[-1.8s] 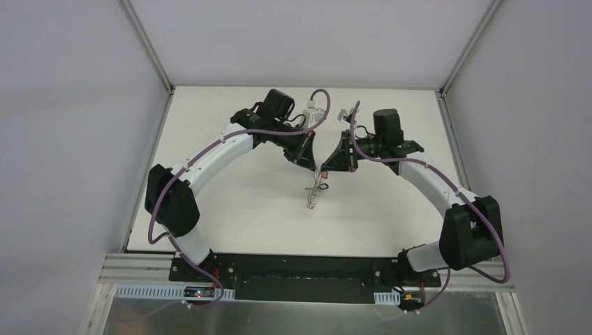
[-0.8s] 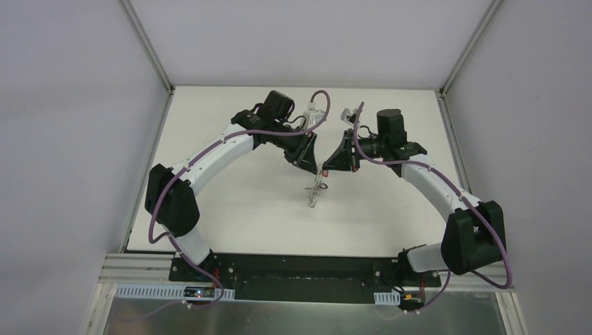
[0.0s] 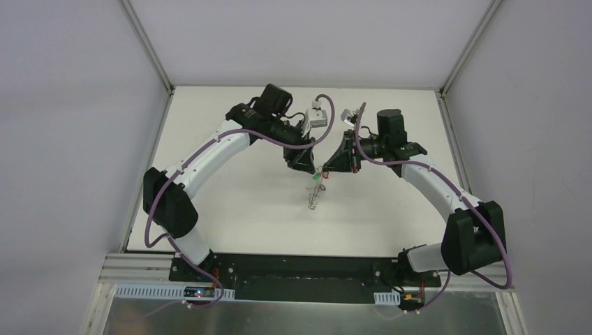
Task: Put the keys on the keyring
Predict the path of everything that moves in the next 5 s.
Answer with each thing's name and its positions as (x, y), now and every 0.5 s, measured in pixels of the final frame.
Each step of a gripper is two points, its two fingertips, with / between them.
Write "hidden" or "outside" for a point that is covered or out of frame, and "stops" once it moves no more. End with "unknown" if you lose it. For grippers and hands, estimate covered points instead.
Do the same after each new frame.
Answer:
key with red tag: (326, 175) (326, 176) (325, 176) (323, 175) (320, 173) (314, 172) (305, 177) (311, 180) (310, 178) (307, 178) (321, 171)
key with black tag: (321, 188) (321, 189) (321, 190) (320, 189) (318, 188) (313, 190) (303, 193) (309, 197) (310, 194) (309, 195) (318, 191)
robot's left gripper: (315, 159)/(316, 171) (320, 163)/(320, 171) (321, 170)/(321, 175) (321, 173)/(321, 173) (318, 168)/(318, 168) (317, 166)/(318, 167) (310, 173)/(310, 174) (316, 174)/(317, 174) (317, 173)/(317, 174) (317, 173)/(317, 174) (314, 161)/(316, 167)

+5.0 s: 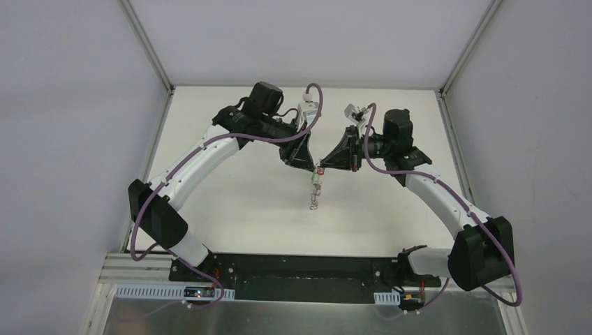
key with red tag: (321, 171) (330, 173) (321, 170) (322, 169) (323, 170) (315, 172) (299, 176) (306, 178) (309, 179) (304, 178) (308, 178)
key with black tag: (317, 191) (325, 190) (322, 191) (320, 189) (319, 188) (317, 190) (296, 190) (313, 195) (311, 197) (301, 191) (311, 197)
robot's left gripper: (314, 162)/(316, 168) (313, 160)/(315, 166) (318, 158)/(319, 167) (322, 162)/(322, 166) (323, 164)/(323, 165) (318, 163)/(318, 164) (305, 171)/(306, 171) (311, 174)/(312, 175) stops

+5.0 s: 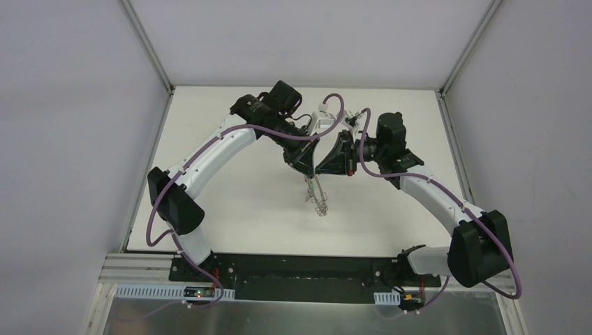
key with red tag: (308, 179) (316, 173) (323, 172) (322, 172) (318, 173) stops
key with green tag: (311, 186) (317, 181) (317, 174) (317, 176) (318, 178) stops
key with black tag: (310, 197) (323, 193) stops
robot's left gripper: (315, 175)/(315, 175) (313, 172)/(314, 176) (312, 170)/(313, 175) (313, 163)/(315, 168) (319, 166)/(319, 167) (318, 170)/(318, 170) (320, 171)/(321, 172) (320, 171)/(320, 173) (315, 165)/(317, 173) (323, 158)/(324, 165) (324, 165)/(325, 169)

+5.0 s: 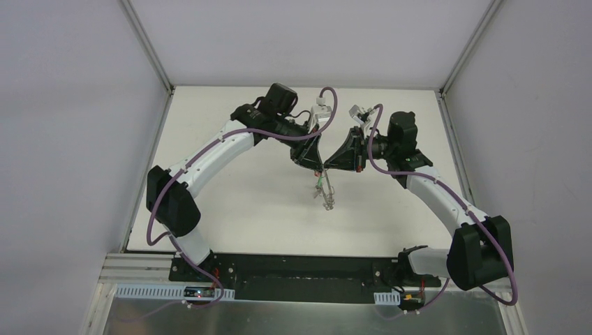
large metal keyring: (327, 187) (327, 187) (323, 187) (309, 189) (318, 192) (317, 192) (317, 191) (321, 189) (324, 186) stops
key with green tag: (320, 182) (320, 182) (318, 181) (307, 182) (315, 185) (315, 184) (314, 183) (317, 181) (319, 179) stops
key with black tag: (318, 192) (318, 191) (321, 190) (305, 190) (313, 195) (305, 195) (306, 193) (316, 191) (324, 190) (321, 189) (319, 189)
robot's left gripper: (324, 165)/(325, 169) (326, 166)/(326, 168) (323, 167)/(323, 167) (308, 170)/(309, 170) (315, 173)/(316, 173) (317, 174)/(317, 174) (317, 174)/(317, 174) (313, 167)/(316, 173) (318, 165)/(320, 170) (322, 170)/(322, 170) (323, 168)/(324, 170)

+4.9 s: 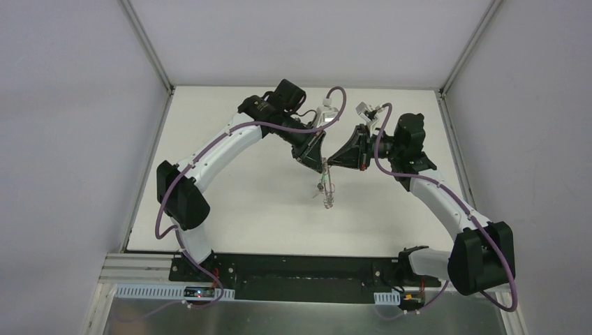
large metal keyring: (327, 184) (326, 185) (326, 185) (328, 186) (328, 186) (328, 184) (325, 182) (327, 181) (323, 181) (312, 188) (311, 189)
key with red tag: (325, 169) (324, 169) (324, 170) (323, 171) (321, 171) (325, 169) (327, 168) (326, 166) (319, 168) (308, 172) (304, 172)
key with green tag: (322, 179) (322, 179) (322, 179) (323, 181) (322, 181) (323, 179) (324, 174) (324, 175) (321, 176) (310, 180) (310, 180)
key with black tag: (319, 189) (318, 189) (323, 188) (324, 189) (322, 190) (323, 188) (322, 185) (324, 185) (323, 185) (308, 189) (301, 188)
robot's left gripper: (324, 169)/(324, 170) (321, 165)/(323, 171) (327, 162)/(327, 166) (328, 166)/(328, 167) (327, 167)/(328, 169) (326, 169)/(327, 172) (325, 158)/(327, 161) (329, 159)/(329, 160) (323, 161)/(324, 162) (312, 168)/(312, 168) (314, 168)/(314, 168)

